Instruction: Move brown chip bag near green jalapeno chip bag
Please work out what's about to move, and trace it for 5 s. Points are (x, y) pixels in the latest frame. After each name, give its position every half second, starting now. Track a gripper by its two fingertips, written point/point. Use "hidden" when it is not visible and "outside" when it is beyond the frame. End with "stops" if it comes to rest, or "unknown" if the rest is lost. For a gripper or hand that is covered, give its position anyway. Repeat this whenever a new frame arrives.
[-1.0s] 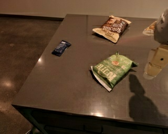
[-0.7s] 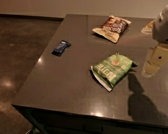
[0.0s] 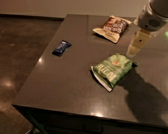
robot gripper: (129, 56)/(134, 23) (121, 48)/(127, 21) (113, 40)/(121, 20) (107, 35)/(116, 20) (104, 35)/(116, 22) (101, 36)/(117, 25) (100, 38)/(118, 26) (104, 37)/(118, 27) (109, 37)/(116, 29) (112, 36)/(114, 31) (112, 34)/(114, 31)

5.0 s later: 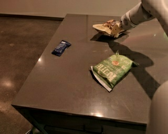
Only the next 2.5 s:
brown chip bag: (110, 28) (108, 31) (108, 36) (108, 40) (107, 44) (106, 46)
robot gripper: (112, 34)/(114, 31) (111, 34)/(112, 31) (112, 37)/(114, 34) (113, 40)/(114, 37) (111, 42)/(111, 38) (109, 44)/(109, 39)

